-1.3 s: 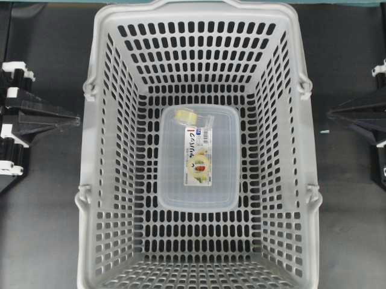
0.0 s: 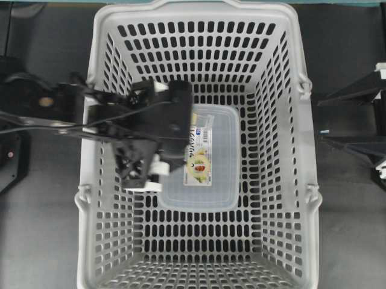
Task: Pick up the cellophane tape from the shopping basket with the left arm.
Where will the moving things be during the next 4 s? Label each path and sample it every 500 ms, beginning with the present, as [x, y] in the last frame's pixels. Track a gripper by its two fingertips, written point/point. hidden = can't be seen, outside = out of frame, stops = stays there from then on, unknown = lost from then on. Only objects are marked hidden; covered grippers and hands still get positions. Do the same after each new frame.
left black gripper: [169, 110]/[164, 165] [180, 119]/[176, 170] [192, 128]/[187, 175] [195, 128]/[190, 176] [193, 120]/[186, 173] [190, 113]/[182, 171] stops
right black gripper: [317, 103]/[321, 138] [318, 103]/[322, 138] [319, 103]/[322, 138] [319, 103]/[323, 138] [320, 102]/[324, 138] [320, 102]/[324, 138] [320, 104]/[325, 140] [320, 106]/[326, 142] [320, 107]/[327, 143]

